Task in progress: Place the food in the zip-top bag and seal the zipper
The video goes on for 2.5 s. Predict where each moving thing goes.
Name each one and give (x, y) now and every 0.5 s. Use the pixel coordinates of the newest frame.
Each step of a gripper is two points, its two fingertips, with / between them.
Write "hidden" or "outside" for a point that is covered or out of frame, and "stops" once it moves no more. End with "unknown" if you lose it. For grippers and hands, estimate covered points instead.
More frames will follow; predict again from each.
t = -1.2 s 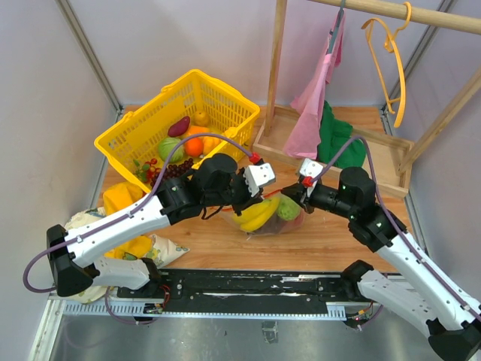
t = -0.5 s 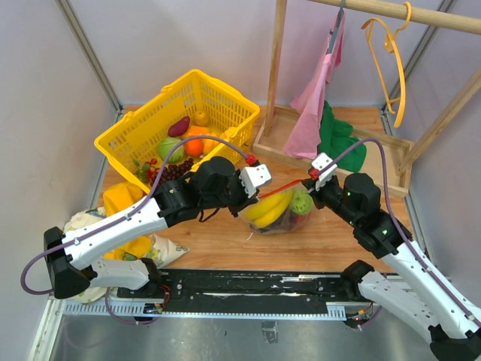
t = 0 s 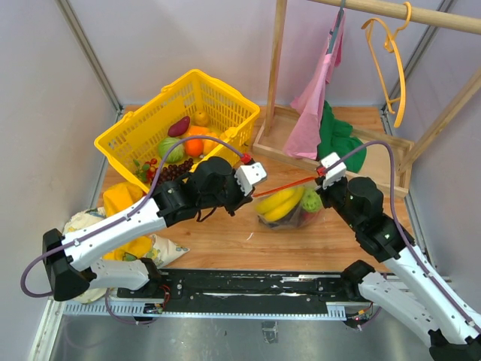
clear zip-top bag of fruit: (289, 205) (289, 202) (284, 193) (277, 184) (274, 201) (276, 223)
robot's left gripper: (251, 197)/(251, 198) (248, 192)/(249, 193) (242, 172)/(243, 173) (238, 184)/(239, 185) (230, 197)/(237, 203) (184, 165)/(206, 175)
robot's right gripper: (317, 178)/(318, 178) (321, 177)/(321, 176) (313, 166)/(313, 166) (307, 177)/(308, 176) (311, 197)/(327, 187) (339, 188)/(373, 181)

